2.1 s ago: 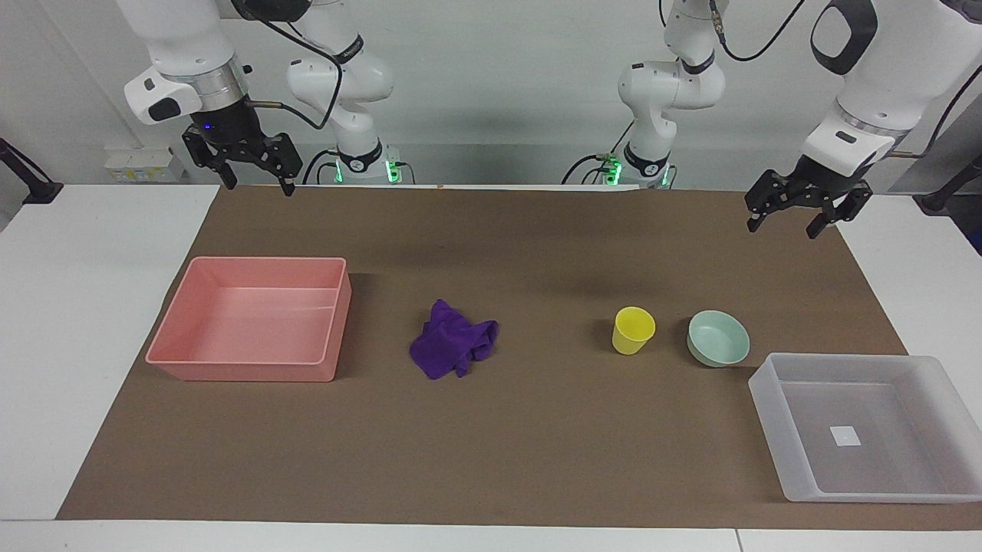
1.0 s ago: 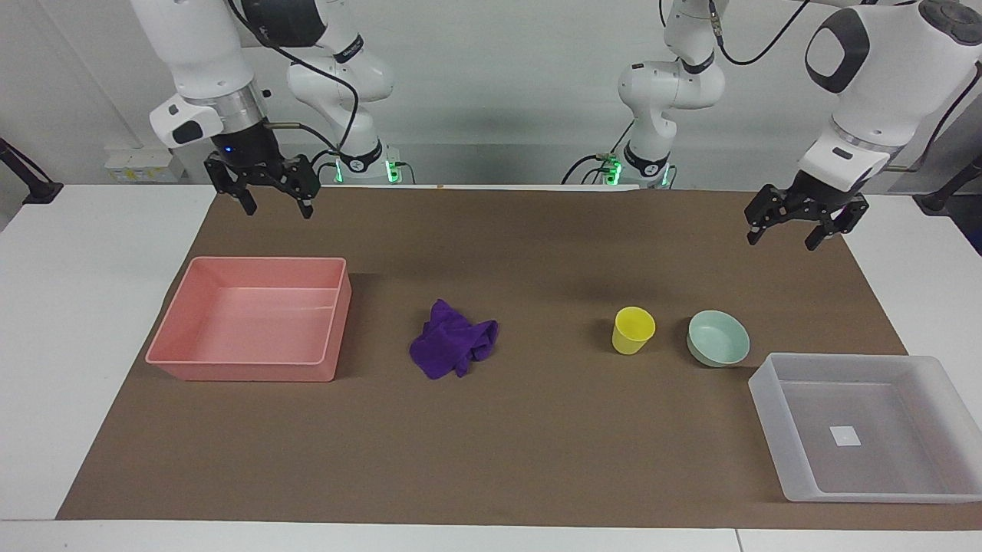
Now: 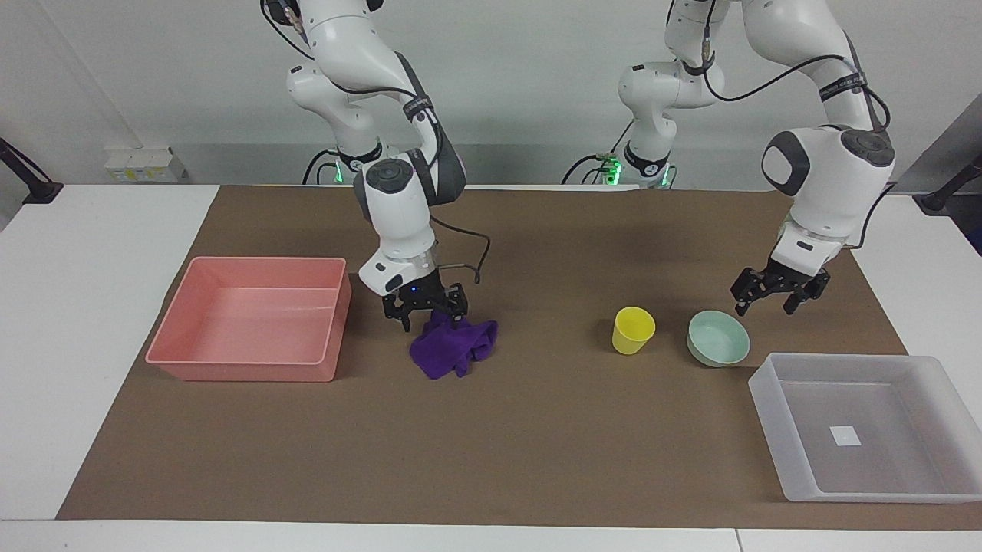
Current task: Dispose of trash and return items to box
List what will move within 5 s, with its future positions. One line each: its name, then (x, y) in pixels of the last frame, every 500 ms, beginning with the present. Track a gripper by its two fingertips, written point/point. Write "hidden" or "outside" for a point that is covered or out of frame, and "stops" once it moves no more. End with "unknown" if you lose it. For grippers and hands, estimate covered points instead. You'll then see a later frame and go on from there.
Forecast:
purple cloth: (453, 340) (453, 340) (454, 345) (435, 329) (367, 305) (284, 293) (254, 313) (266, 325) stops
pale green bowl: (718, 337) (718, 337) (718, 337) (712, 340) (732, 340) (784, 343) (848, 383) (879, 429) (870, 441) (853, 427) (839, 417)
robot's left gripper: (742, 313)/(787, 311) (725, 331)/(763, 325) (715, 343)/(752, 336) (727, 346)/(736, 344) (748, 342)/(750, 342) (807, 337)/(809, 337) (878, 374)/(879, 374) (909, 427)/(911, 426) (886, 432)/(887, 431) (874, 418)/(876, 417) (869, 400)/(885, 392)
robot's right gripper: (408, 328)/(452, 327) (432, 338)/(469, 335) (448, 339)/(454, 339) (427, 317)/(432, 317) (364, 284)/(370, 285) (250, 275)/(256, 276) (246, 305)/(251, 305) (247, 313)/(270, 314) (244, 297)/(291, 299) (234, 237)/(286, 242) (200, 179)/(254, 186)

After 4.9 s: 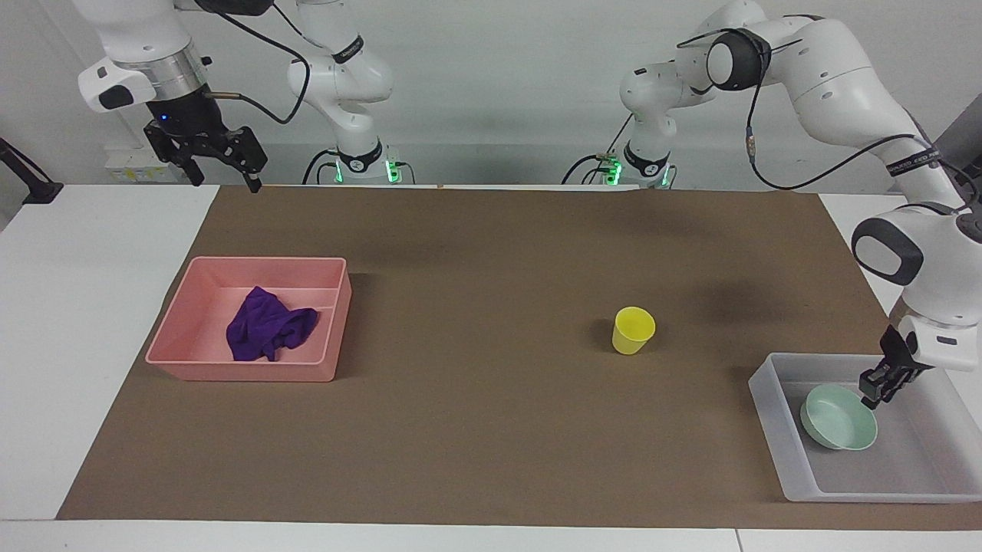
yellow cup: (632, 330) (632, 330) (632, 330) (632, 330) (632, 330) (632, 330) (635, 333) (655, 336) (684, 340) (810, 355) (856, 370)
robot's left gripper: (871, 405)/(881, 400) (856, 372)/(882, 361) (747, 348)/(783, 342) (663, 329)/(705, 328) (641, 332)/(676, 333) (642, 337)/(663, 337) (648, 338)/(651, 338) (673, 340)/(675, 340) (760, 345)/(762, 344) (854, 354)/(856, 354) (877, 385)/(878, 384)

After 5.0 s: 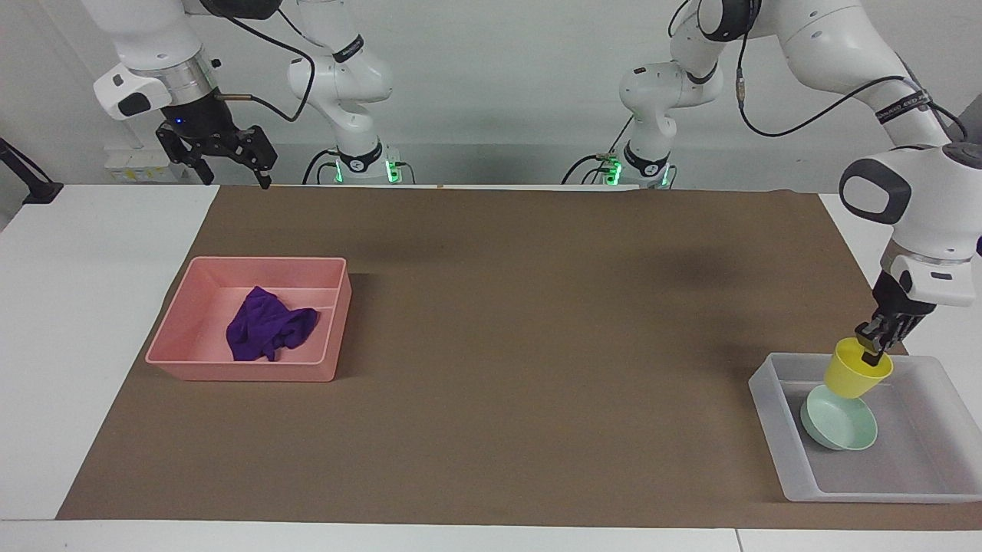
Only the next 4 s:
yellow cup: (856, 368) (859, 410) (846, 408) stops
robot's left gripper: (877, 383)/(878, 382) (874, 403)/(875, 403) (859, 402)/(865, 398) (849, 399)/(878, 383) (801, 363)/(838, 352) (739, 304)/(783, 302) (735, 253)/(784, 256) (731, 224)/(783, 230) (734, 222)/(787, 228)

